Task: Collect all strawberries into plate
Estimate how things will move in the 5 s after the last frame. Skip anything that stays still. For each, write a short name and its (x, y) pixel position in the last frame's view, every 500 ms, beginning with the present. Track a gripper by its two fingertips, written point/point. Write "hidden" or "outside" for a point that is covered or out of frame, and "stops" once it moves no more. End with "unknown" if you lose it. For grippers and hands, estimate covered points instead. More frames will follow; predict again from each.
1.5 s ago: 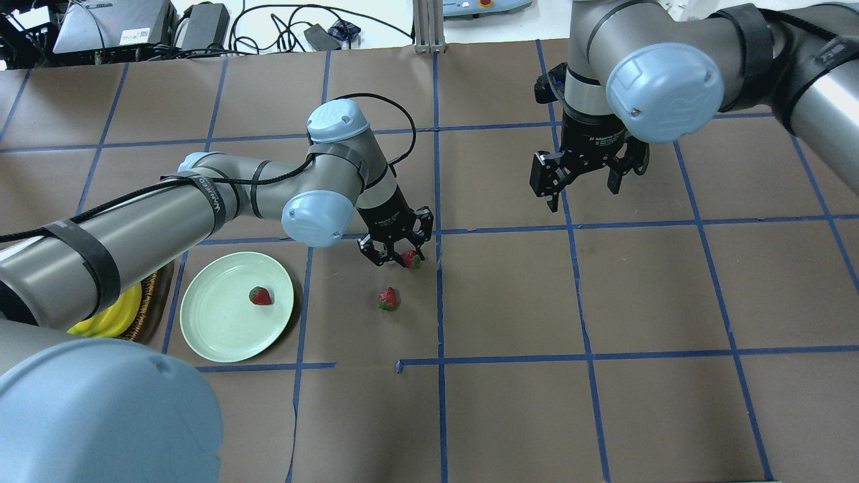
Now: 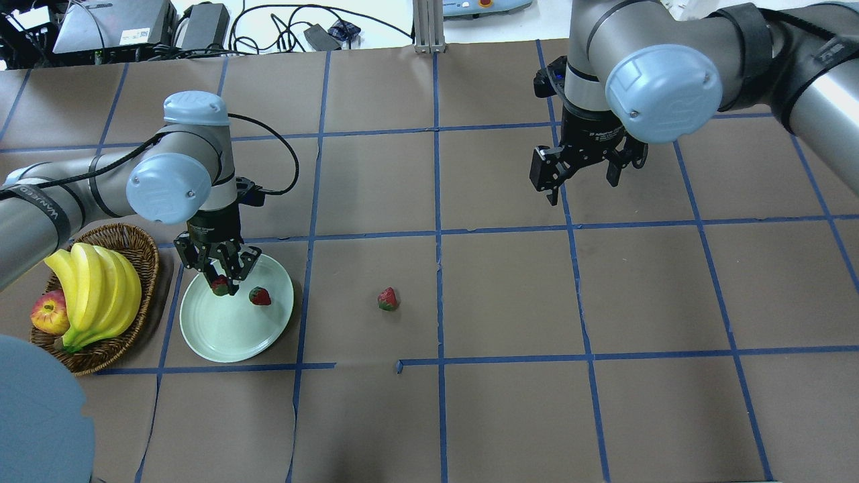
robot's left gripper: (218, 288)/(235, 292) (202, 291)/(220, 296) (203, 263)/(247, 273) (273, 243)/(324, 244) (347, 256)/(395, 250) (368, 276)/(410, 271) (384, 284)/(397, 283) (383, 280)/(383, 280) (376, 279)/(390, 277) (360, 299)/(401, 294) (372, 306)/(389, 304)

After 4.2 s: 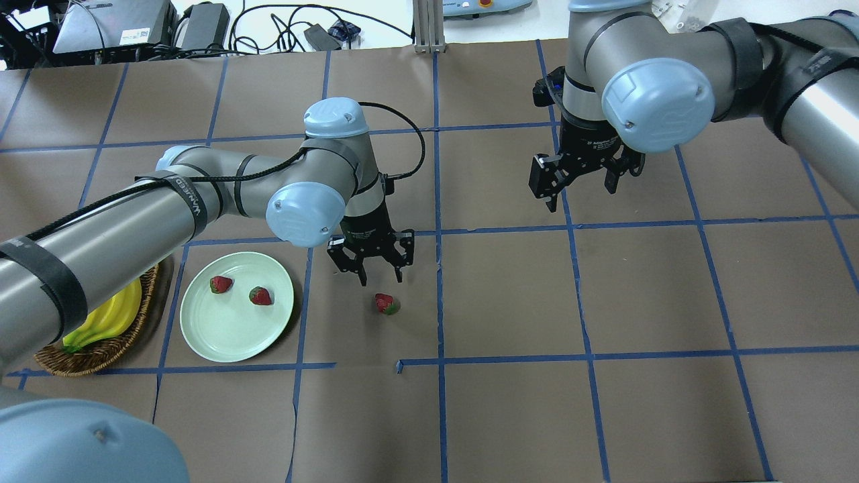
red strawberry: (387, 303) (382, 303) (378, 299) (339, 277) (268, 288) (238, 299) (214, 297) (201, 294) stops
robot's left gripper: (369, 283)/(396, 280) (360, 304)/(400, 300) (371, 303)/(388, 301) (324, 273)/(342, 274) (246, 287)/(263, 291) (224, 298)/(241, 303) (204, 269)/(250, 281) (191, 202)/(246, 209) (189, 171)/(252, 168) (182, 161)/(249, 160) (211, 171)/(273, 169)
robot's right gripper: (554, 207)/(608, 191) (553, 208)/(607, 191) (552, 207)/(606, 190) (553, 206)/(606, 190) (555, 204)/(608, 188) (556, 202)/(610, 186) (566, 199)/(619, 182) (577, 187)/(634, 168) (574, 164)/(638, 153) (583, 145)/(656, 136) (582, 147)/(656, 138)

